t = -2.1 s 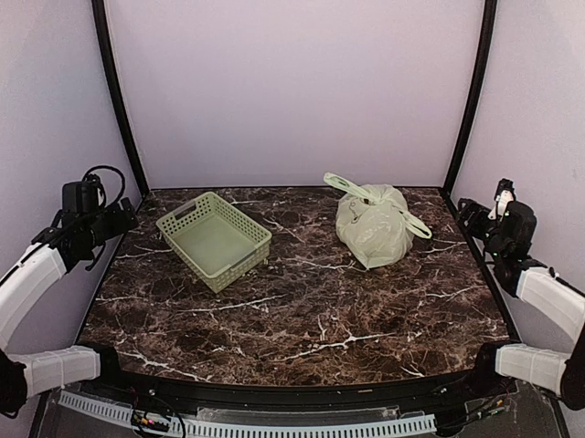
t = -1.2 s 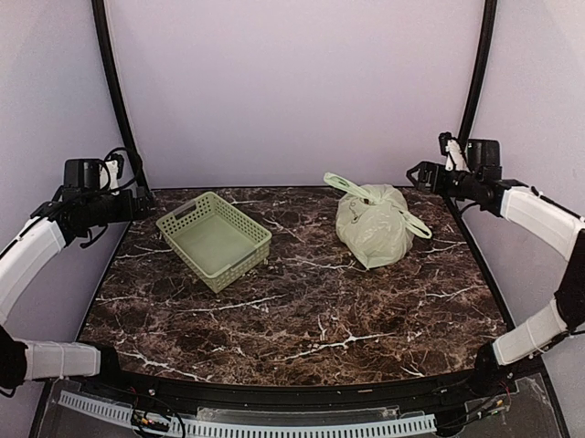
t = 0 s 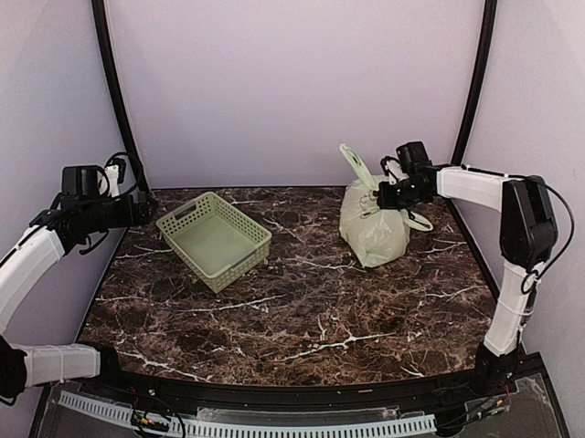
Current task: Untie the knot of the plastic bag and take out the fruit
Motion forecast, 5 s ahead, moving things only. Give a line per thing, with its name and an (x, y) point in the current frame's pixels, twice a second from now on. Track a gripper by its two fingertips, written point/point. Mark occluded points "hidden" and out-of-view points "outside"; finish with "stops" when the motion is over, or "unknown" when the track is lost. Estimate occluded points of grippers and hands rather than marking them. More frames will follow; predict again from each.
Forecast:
light green plastic bag of fruit: (375, 220) (369, 196) (327, 246) (303, 288) (298, 305) (298, 306) (298, 307) (295, 309) (312, 290) stops
robot's left gripper: (128, 208)/(158, 204) (153, 201)/(179, 200) (187, 181)/(206, 179) (202, 196)/(218, 195) (225, 208)/(241, 212) (246, 226)/(269, 237) (260, 256)/(289, 265) (272, 270)/(284, 273) (279, 273)/(288, 276) (261, 256)/(287, 259) (275, 267)/(302, 269)
robot's right gripper: (378, 202)/(379, 202) (373, 176)/(373, 175) (330, 215)/(330, 214) (286, 277)/(286, 276) (285, 271)/(298, 247) (307, 266)/(333, 253) (321, 301)/(350, 295) (324, 303)/(332, 303) (334, 255)/(336, 255) (333, 240)/(359, 237) (327, 267)/(351, 266)

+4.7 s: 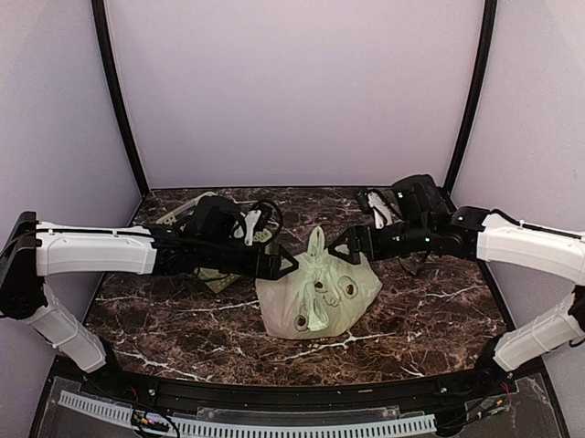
robot's left gripper: (270, 263)/(298, 265) (277, 267)/(303, 268) (290, 270)/(301, 270) (299, 265)/(299, 265) (285, 259)/(286, 259) (283, 262)/(284, 261) (284, 263)/(284, 263) (284, 262)/(285, 262) (285, 260)/(285, 260) (283, 263)/(284, 262) (275, 225)/(300, 228)
robot's right gripper: (329, 250)/(355, 247) (324, 275)/(348, 274) (330, 277)/(336, 277) (335, 270)/(335, 270) (344, 265)/(344, 265) (344, 253)/(357, 253) (327, 235)/(346, 228) (321, 256)/(340, 239) (320, 268)/(342, 249) (330, 260)/(336, 255) (333, 252)/(333, 252)

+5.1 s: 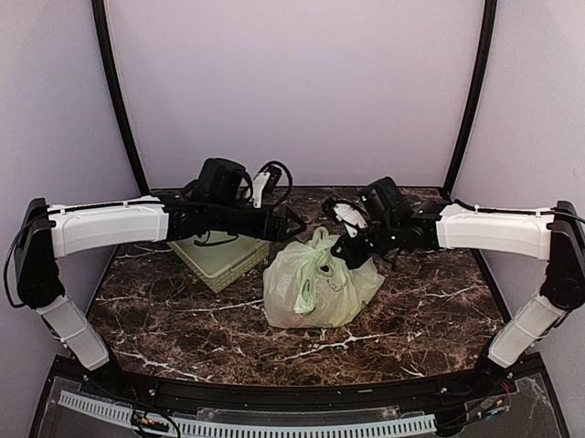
robot's left gripper: (280, 224)/(305, 228) (291, 246)/(315, 249) (302, 248)/(309, 248) (307, 246)/(307, 246) (293, 243)/(294, 243) (292, 247)/(293, 247) (293, 248)/(294, 248) (293, 248)/(294, 248) (293, 248)/(294, 248) (282, 227)/(300, 231) (304, 233)/(317, 239)
robot's right gripper: (333, 252)/(333, 252) (332, 252)/(332, 252) (332, 252)/(332, 252) (335, 248)/(335, 248) (347, 240)/(347, 240) (345, 247)/(350, 245) (331, 223)/(348, 217) (323, 238)/(337, 233) (322, 245)/(335, 240) (329, 241)/(330, 241) (331, 236)/(331, 235)

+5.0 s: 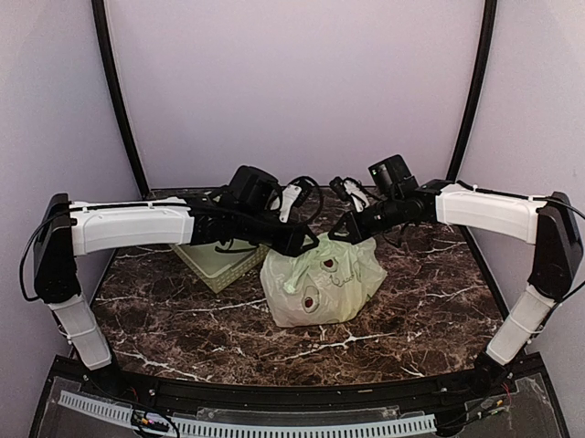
light green plastic bag of fruit: (321, 279) (321, 280) (321, 280) (322, 277) (322, 273) (321, 276) (322, 276) (322, 276) (322, 277) (319, 272) (312, 269)
robot's left gripper: (303, 236)/(317, 242) (300, 244)/(317, 252) (306, 245)/(311, 247) (308, 238)/(309, 238) (290, 239)/(291, 239) (290, 243)/(290, 243) (292, 244)/(292, 244) (293, 241)/(294, 241) (293, 241)/(294, 241) (287, 234)/(288, 234) (283, 231)/(283, 231)
robot's right gripper: (331, 236)/(331, 236) (331, 237)/(331, 237) (333, 236)/(333, 236) (341, 231)/(341, 231) (362, 234)/(362, 234) (357, 226)/(364, 225) (336, 218)/(351, 212) (331, 226)/(342, 222) (336, 227)/(336, 227) (347, 218)/(348, 218) (348, 212)/(356, 209)

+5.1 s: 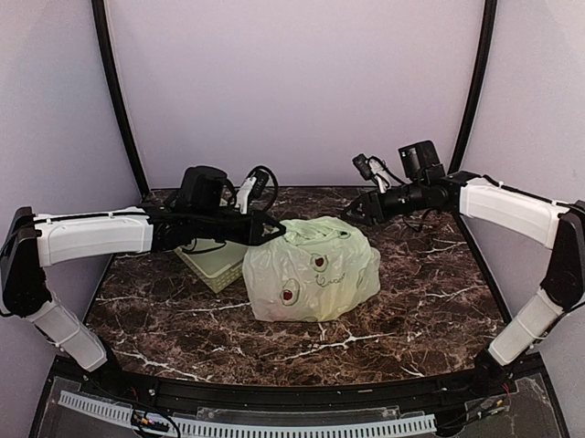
light green plastic bag of fruit: (311, 269) (311, 270) (312, 267) (316, 258) stops
robot's left gripper: (284, 230)/(285, 230) (286, 231)/(287, 231) (286, 231)/(286, 231) (281, 226)/(281, 226) (266, 234)/(270, 235) (266, 194)/(287, 196) (296, 209)/(319, 212) (300, 208)/(321, 211) (306, 216)/(315, 218) (312, 215)/(312, 215) (312, 204)/(313, 204)
robot's right gripper: (341, 215)/(352, 211) (325, 223)/(336, 214) (330, 225)/(330, 225) (360, 202)/(361, 202) (379, 212)/(379, 212) (374, 202)/(379, 201) (364, 189)/(384, 184) (352, 183)/(370, 180) (350, 179)/(356, 178) (356, 173)/(357, 172) (347, 170)/(352, 169)

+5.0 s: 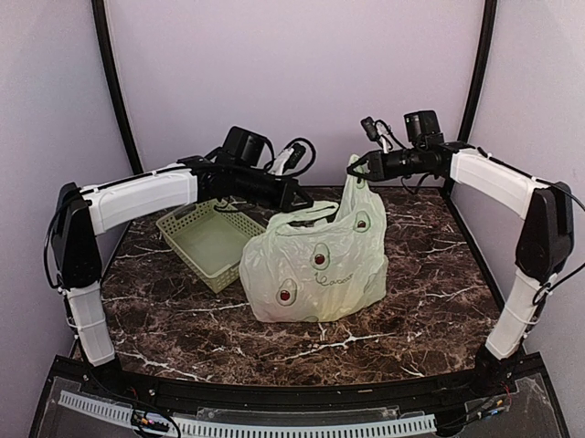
light green plastic bag of fruit: (318, 258) (345, 201) (337, 213) (331, 228) (331, 230) (331, 230) (333, 230) (337, 227) (339, 226) (336, 229) (334, 229)
robot's left gripper: (312, 204)/(312, 204) (287, 153)/(287, 153) (278, 177)/(278, 177) (254, 176)/(266, 179) (265, 226)/(286, 226) (280, 228)/(307, 227) (292, 218)/(308, 217) (289, 201)/(290, 201) (268, 211)/(268, 211) (263, 216)/(264, 216) (262, 218)/(263, 218)
robot's right gripper: (348, 171)/(351, 171) (405, 113)/(405, 113) (409, 172)/(409, 172) (381, 192)/(381, 192) (369, 196)/(369, 196) (366, 200)/(366, 200) (368, 198)/(368, 198) (397, 187)/(397, 187) (414, 186)/(440, 187) (385, 138)/(413, 130) (328, 195)/(349, 174)

